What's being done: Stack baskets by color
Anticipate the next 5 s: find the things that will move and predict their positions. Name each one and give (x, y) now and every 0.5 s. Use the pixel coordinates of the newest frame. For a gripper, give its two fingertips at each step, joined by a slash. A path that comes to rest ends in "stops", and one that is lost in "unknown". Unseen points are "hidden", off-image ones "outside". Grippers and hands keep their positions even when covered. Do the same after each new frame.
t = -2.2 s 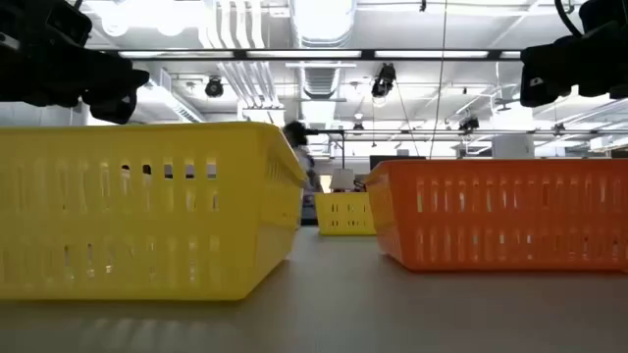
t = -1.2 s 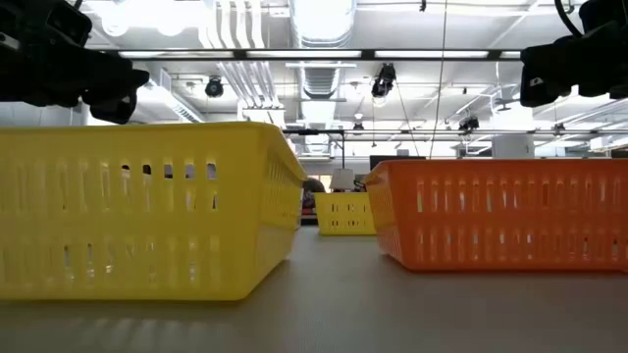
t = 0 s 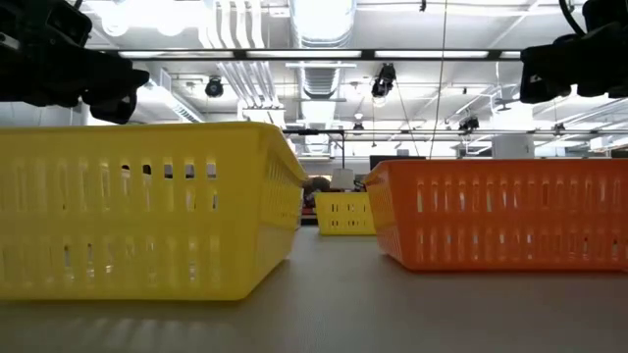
yellow slotted basket: (357, 214) (357, 214) (357, 214) (357, 214) (357, 214) (357, 214) (357, 214) (356, 210) (354, 203) (313, 150) (247, 66)
robot's left gripper: (143, 86)/(130, 78) (146, 19)/(134, 9) (139, 3)/outside outside outside outside outside outside outside outside outside
robot's right gripper: (522, 75)/(522, 75) (488, 88)/(488, 88) (471, 106)/(471, 106) (462, 81)/(462, 81) (408, 40)/(408, 40) (327, 48)/(327, 48) (351, 153)/(352, 153) (353, 197)/(353, 190) (354, 200)/(354, 200) (343, 114)/(343, 114) (263, 15)/(263, 15)

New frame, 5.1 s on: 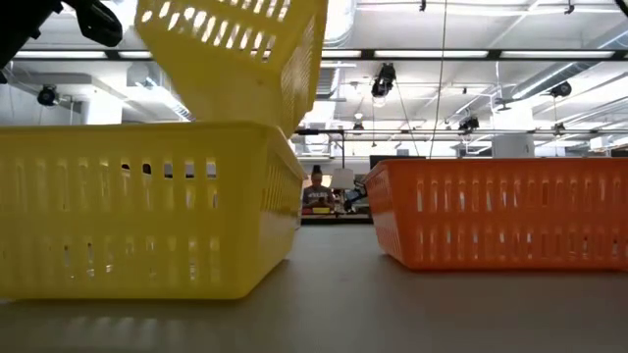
yellow slotted basket: (234, 49) (196, 47) (172, 90) (164, 154) (159, 192) stops
yellow slotted basket: (137, 211) (137, 211) (137, 211) (151, 211) (159, 211) stops
robot's left gripper: outside outside outside outside outside outside (199, 5)/outside (273, 50)/(277, 43) (259, 117)/(256, 117) (256, 164)/(253, 165) (260, 183)/(257, 187)
robot's right gripper: (240, 9)/(240, 9) outside (207, 9)/(215, 19) outside outside (278, 24)/(278, 24) (356, 39)/(356, 39) outside outside (469, 13)/(469, 13) (476, 15)/(476, 15)

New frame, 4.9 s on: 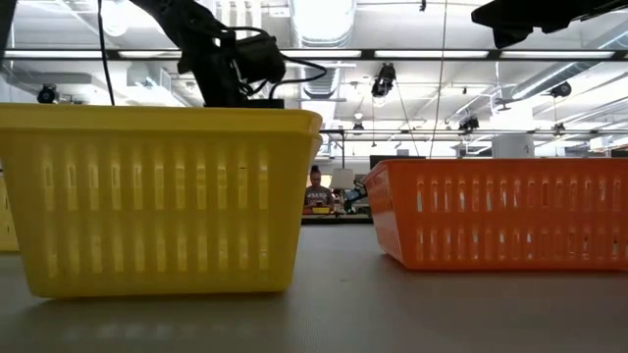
white plastic basket: hidden hidden (310, 139) (389, 74) (412, 113) (425, 137) (424, 139) hidden hidden hidden hidden
robot's left gripper: (260, 181)/(257, 186) (260, 182)/(260, 182) (312, 110)/(312, 110) (383, 48)/(383, 48) (432, 80)/(432, 80) (423, 109)/(424, 109) (426, 103)/(426, 103) (427, 113)/(431, 113) (421, 95)/(429, 94) (391, 64)/(394, 62) (308, 63)/(308, 57)
robot's right gripper: (475, 15)/(475, 15) (482, 21)/(482, 21) (501, 18)/(501, 18) (524, 4)/(524, 4) outside outside outside outside outside (526, 0)/(526, 0) outside

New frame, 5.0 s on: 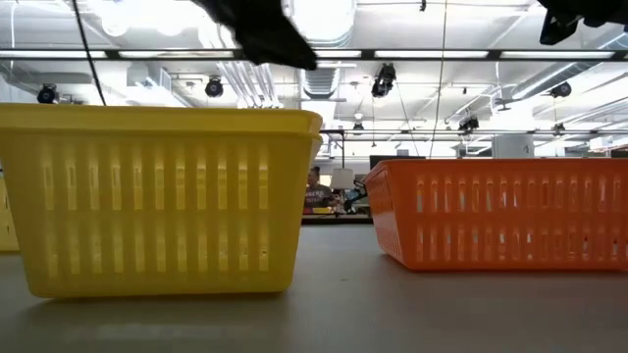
robot's left gripper: (308, 63)/(308, 57) (264, 64)/(265, 60) (278, 48)/(280, 43) (298, 23)/(300, 15) (298, 15)/(301, 6) (293, 9)/(296, 2) (265, 17)/(267, 11) stops
robot's right gripper: outside outside (444, 32)/(444, 32) (409, 60)/(409, 60) (405, 78)/(405, 78) (439, 114)/(444, 119) (459, 139)/(466, 140) (500, 121)/(514, 123) (553, 176)/(570, 169) (562, 206)/(578, 200) (546, 195)/(547, 195)

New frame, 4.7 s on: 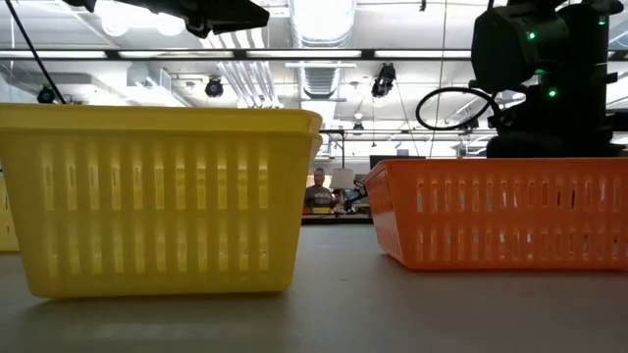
orange slotted basket: hidden hidden (474, 89) (469, 63) (485, 84) (506, 131) (513, 160) (517, 183) (520, 201) stops
robot's left gripper: (262, 17)/(263, 13) (262, 17)/(263, 13) (262, 17)/(263, 13) (262, 19)/(263, 15) (262, 19)/(263, 15) (262, 19)/(263, 15) (262, 19)/(263, 15) (262, 19)/(263, 15) (262, 22)/(264, 17) (277, 63)/(279, 59) (275, 100)/(279, 98)
robot's right gripper: (562, 209)/(571, 206) (513, 164)/(513, 164) (493, 57)/(493, 57) (482, 57)/(482, 57) (495, 75)/(495, 75) (519, 122)/(519, 122) (520, 129)/(512, 128) (503, 73)/(488, 75) (413, 20)/(413, 20) outside outside

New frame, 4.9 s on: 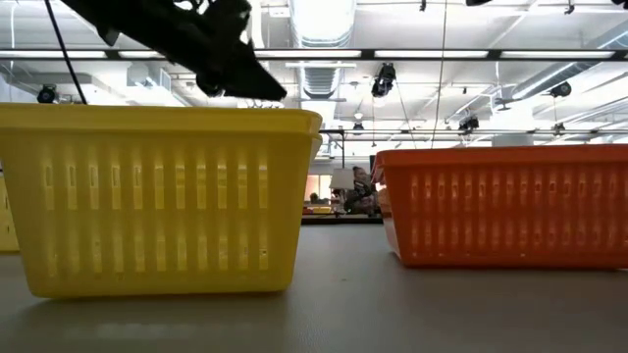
robot's left gripper: (276, 94)/(280, 92) (256, 118)/(262, 117) (164, 153)/(162, 157) (127, 165)/(118, 170) (120, 175)/(113, 180) (140, 180)/(139, 181) (233, 147)/(233, 147) (279, 124)/(279, 124) (308, 153)/(308, 153) (310, 147)/(312, 146) (292, 51)/(290, 48)
robot's right gripper: outside outside outside outside outside outside outside outside outside outside (413, 35)/(413, 41)

